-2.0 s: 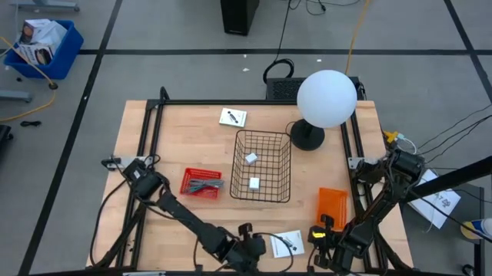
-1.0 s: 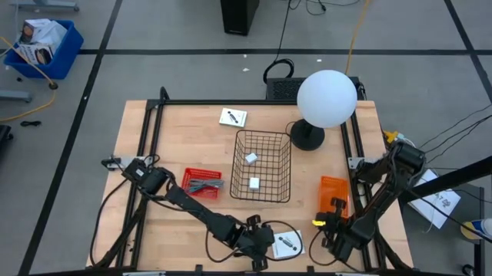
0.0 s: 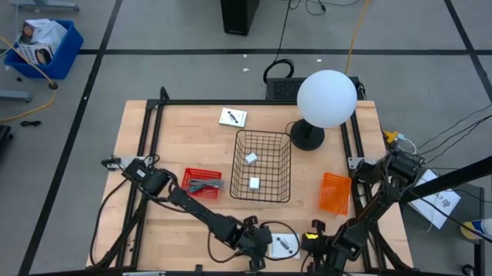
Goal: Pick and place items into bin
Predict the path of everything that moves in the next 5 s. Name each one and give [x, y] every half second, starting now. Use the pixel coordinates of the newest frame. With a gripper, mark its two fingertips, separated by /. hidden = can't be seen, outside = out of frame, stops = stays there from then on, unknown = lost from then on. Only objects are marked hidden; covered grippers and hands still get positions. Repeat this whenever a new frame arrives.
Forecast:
white box with green edge: [284, 246] [284, 247] [282, 248] [281, 250] [280, 250] [288, 244] [313, 239] [314, 240] [305, 239] [297, 240] [296, 242]
robot's left gripper: [267, 246]/[267, 246] [269, 247]/[269, 248] [271, 249]/[271, 249] [272, 250]/[272, 250] [271, 249]/[271, 250] [284, 236]/[284, 237] [284, 241]/[284, 242] [288, 241]/[288, 241] [287, 242]/[287, 242] [286, 242]/[286, 242] [285, 234]/[285, 234]
robot's right gripper: [302, 248]/[302, 248] [296, 247]/[296, 247] [292, 242]/[292, 242] [289, 240]/[289, 240] [288, 245]/[288, 245] [283, 248]/[283, 248] [289, 245]/[289, 245] [307, 242]/[307, 242] [293, 243]/[293, 243] [295, 240]/[295, 240] [312, 231]/[312, 231]

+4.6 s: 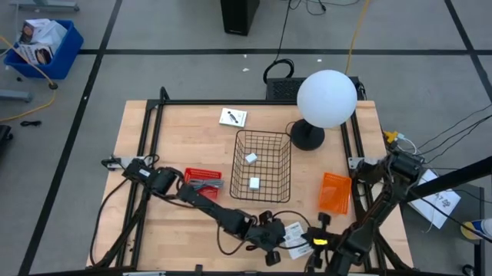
white box with green edge: [297, 241] [295, 243] [293, 245] [289, 245] stops
robot's left gripper: [286, 240]/[286, 241] [284, 235]/[284, 235] [278, 234]/[278, 234] [275, 233]/[275, 233] [276, 233]/[276, 234] [277, 232]/[278, 233] [279, 234]/[280, 235] [282, 236]/[283, 237] stops
robot's right gripper: [301, 236]/[301, 236] [312, 231]/[312, 231] [303, 241]/[303, 241] [297, 241]/[297, 241] [292, 241]/[292, 241] [284, 238]/[284, 238] [284, 233]/[284, 233] [285, 234]/[285, 234] [285, 235]/[285, 235] [285, 236]/[286, 233] [287, 235]/[287, 231]

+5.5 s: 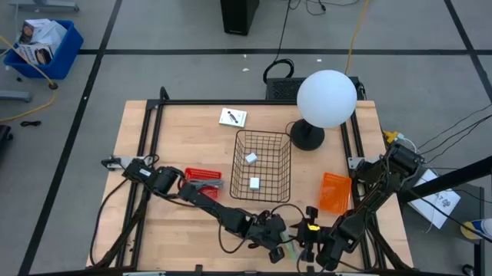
robot's left gripper: [288, 236]/[288, 237] [289, 236]/[289, 238] [289, 236]/[290, 238] [292, 235]/[293, 237] [290, 233]/[291, 235] [287, 235]/[288, 237] [287, 238]/[288, 240] [286, 241]/[287, 243] [284, 246]/[284, 248] [282, 250]/[283, 252] [282, 250]/[283, 252]

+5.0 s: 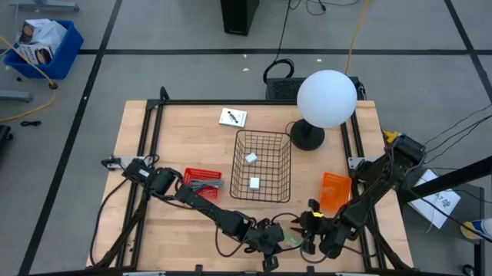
robot's left gripper: [282, 250]/[283, 252] [282, 249]/[282, 251] [279, 253]/[279, 255] [276, 265]/[276, 267] [264, 256]/[264, 259] [237, 218]/[237, 220] stops
robot's right gripper: [290, 228]/[291, 223] [294, 231]/[294, 226] [293, 244]/[291, 232] [294, 249]/[291, 236] [293, 237]/[293, 225] [293, 223]/[296, 210] [289, 234]/[292, 221] [290, 237]/[294, 225] [286, 247]/[289, 234] [286, 247]/[289, 234] [287, 243]/[290, 230]

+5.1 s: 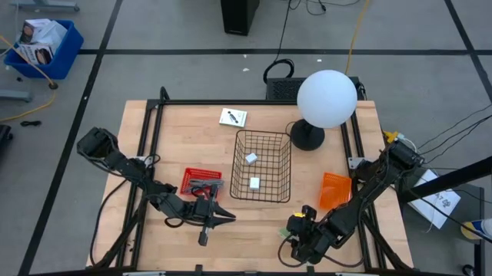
white box with green edge: [294, 239] [294, 241] [299, 230] [323, 201] hidden hidden hidden hidden [335, 195] stops
robot's left gripper: [237, 218]/[236, 220] [237, 218]/[236, 220] [237, 217]/[237, 220] [236, 220]/[236, 222] [235, 222]/[235, 225] [234, 228]/[233, 230] [234, 228]/[233, 230] [234, 227]/[233, 229] [239, 195]/[239, 197] [230, 146]/[231, 148] [223, 113]/[224, 115]
robot's right gripper: [287, 241]/[290, 229] [290, 239]/[292, 234] [296, 231]/[297, 229] [320, 198]/[321, 197] [335, 181]/[337, 180] [342, 182]/[345, 182] [334, 181]/[341, 180] [307, 175]/[313, 173] [274, 197]/[275, 190] [265, 178]/[266, 178] [264, 171]/[264, 171]

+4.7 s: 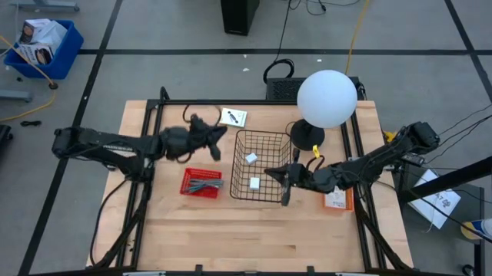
white box with adapter picture: [233, 117] [233, 117] [233, 117] [233, 117] [233, 117] [230, 117] [214, 117] [203, 127] [192, 139] [189, 143] [188, 144]
robot's left gripper: [228, 128]/[229, 129] [223, 110]/[224, 110] [228, 104]/[228, 104] [229, 117]/[229, 117] [221, 117]/[221, 117] [225, 124]/[225, 124] [209, 125]/[209, 125] [196, 135]/[196, 135] [190, 145]/[190, 145] [178, 153]/[178, 153] [190, 140]/[190, 140]
robot's right gripper: [264, 170]/[264, 170] [265, 171]/[265, 171] [266, 172]/[266, 172] [267, 173]/[267, 173] [267, 173]/[267, 173] [266, 170]/[266, 170] [266, 174]/[266, 174] [267, 180]/[267, 180] stops

